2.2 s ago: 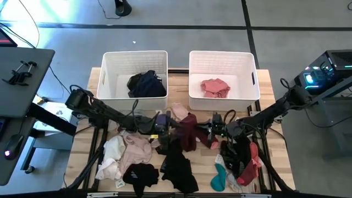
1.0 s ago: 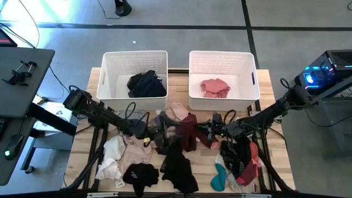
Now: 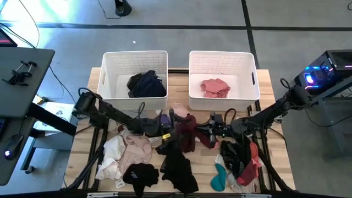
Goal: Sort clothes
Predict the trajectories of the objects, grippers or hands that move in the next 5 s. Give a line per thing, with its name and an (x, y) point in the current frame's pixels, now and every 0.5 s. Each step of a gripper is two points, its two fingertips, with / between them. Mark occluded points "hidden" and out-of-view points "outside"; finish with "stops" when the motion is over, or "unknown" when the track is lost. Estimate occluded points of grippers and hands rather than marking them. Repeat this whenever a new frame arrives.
maroon garment: (187, 133) (189, 138) (184, 133) (179, 129) (167, 112) (147, 84) (141, 78) (142, 82) (140, 83) hidden (139, 79)
robot's left gripper: (192, 120)/(193, 131) (193, 130)/(193, 135) (192, 133)/(192, 133) (184, 129)/(184, 129) (169, 110)/(169, 110) (132, 66)/(132, 66) (137, 66)/(137, 67) (136, 62)/(142, 67) (149, 83)/(152, 86) (149, 77)/(151, 80) (153, 90)/(154, 95)
robot's right gripper: (194, 127)/(194, 127) (194, 128)/(194, 128) (194, 129)/(194, 124) (202, 122)/(204, 116) (197, 126)/(199, 122) (194, 126)/(196, 121) (193, 124)/(196, 120) (193, 124)/(195, 119) (193, 124)/(195, 119) (194, 125)/(196, 120) (205, 141)/(206, 134)

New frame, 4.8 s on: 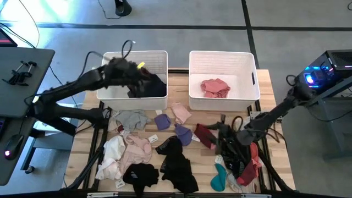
black underwear with printed waistband: (235, 156) (235, 156) (235, 156) (232, 155) (219, 149) (206, 144) (197, 141) (192, 142) (186, 139) (178, 123) (170, 107)
light gray sock: (227, 170) (227, 170) (227, 170) (226, 170) (225, 167) (223, 164) stops
robot's left gripper: (150, 78)/(151, 82) (157, 115)/(156, 120) (165, 135)/(163, 141) (166, 134)/(164, 139) (166, 134)/(164, 139) (170, 130)/(169, 136) (182, 127)/(182, 135) (187, 126)/(187, 134) (186, 134)/(186, 134) (185, 120)/(185, 120) (180, 97)/(180, 97)
robot's right gripper: (201, 134)/(202, 128) (214, 156)/(215, 150) (226, 155)/(228, 150) (223, 153)/(223, 153) (219, 130)/(219, 130) (201, 126)/(201, 126) (176, 130)/(176, 130) (174, 131)/(174, 131) (181, 133)/(181, 126) (196, 130)/(198, 123) (198, 129)/(200, 123)

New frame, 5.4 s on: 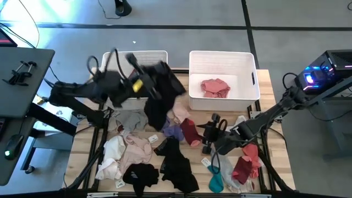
black underwear with printed waistband: (163, 95) (152, 85) (141, 76) (138, 75) (141, 80) stops
robot's left gripper: (162, 59)/(162, 59) (142, 33)/(142, 33) (132, 32)/(132, 32) (133, 35)/(133, 35) (147, 75)/(147, 75) (151, 90)/(152, 90) (151, 82)/(153, 87) (154, 73)/(156, 79) (163, 101)/(162, 109) (165, 127)/(163, 135) (164, 126)/(163, 134)
robot's right gripper: (194, 133)/(196, 126) (194, 134)/(196, 128) (194, 134)/(196, 128) (194, 134)/(196, 128) (194, 134)/(196, 128) (194, 134)/(196, 128) (194, 134)/(196, 127) (194, 131)/(196, 125) (201, 137)/(203, 131) (213, 144)/(217, 139) (212, 149)/(213, 147)

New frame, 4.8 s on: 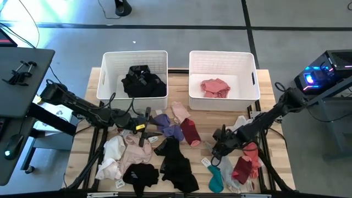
light gray sock: (223, 164) (216, 162) (197, 143) (199, 118) (211, 74) (217, 72) (212, 84) (206, 85) stops
maroon sock with pink toe: (242, 170) (240, 168) (235, 163) stops
beige striped sock: (241, 185) (238, 183) (229, 178) stops
robot's right gripper: (213, 149)/(216, 145) (203, 149)/(203, 149) (192, 136)/(192, 136) (200, 104)/(200, 104) (218, 57)/(218, 57) (219, 65)/(219, 65) (228, 66)/(231, 63) (206, 103)/(207, 98) (215, 144)/(216, 139) (227, 130)/(230, 128) (226, 130)/(226, 130)

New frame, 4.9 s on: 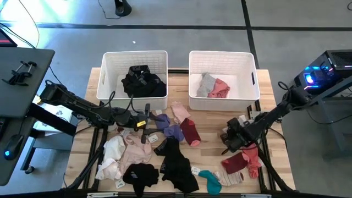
white sock: (235, 128) (227, 113) (220, 96) (224, 51) (217, 85) stops
robot's left gripper: (165, 122)/(164, 129) (165, 122)/(164, 130) (165, 122)/(164, 130) (165, 122)/(164, 130) (165, 122)/(164, 130) (165, 122)/(164, 130) (165, 122)/(164, 130) (165, 121)/(164, 128) (165, 121)/(164, 129) (166, 153)/(162, 159) (166, 150)/(164, 154)
robot's right gripper: (229, 131)/(230, 130) (214, 116)/(215, 116) (217, 92)/(217, 92) (230, 48)/(230, 48) (228, 57)/(230, 55) (222, 81)/(226, 76) (204, 121)/(206, 116) (198, 140)/(199, 135) (189, 152)/(188, 143) (191, 149)/(191, 140) (195, 144)/(196, 136)

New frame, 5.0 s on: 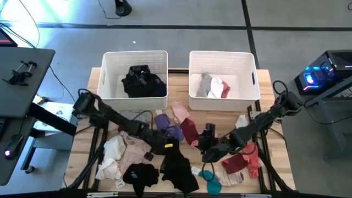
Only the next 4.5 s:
large black garment: (177, 167) (175, 163) (169, 146) (154, 111) (140, 76) (138, 78) (136, 81) stops
robot's left gripper: (166, 150)/(164, 154) (166, 151)/(166, 151) (167, 135)/(167, 135) (142, 66)/(142, 66) (125, 58)/(125, 58) (117, 63)/(118, 66) (126, 67)/(130, 72) (155, 99)/(155, 105) (161, 126)/(160, 131) (169, 131)/(168, 137)
robot's right gripper: (195, 144)/(196, 136) (195, 146)/(196, 137) (192, 143)/(194, 135) (191, 137)/(194, 129) (191, 137)/(194, 130) (191, 137)/(194, 130) (191, 137)/(194, 130) (194, 143)/(196, 136) (190, 138)/(192, 131) (192, 138)/(192, 137)

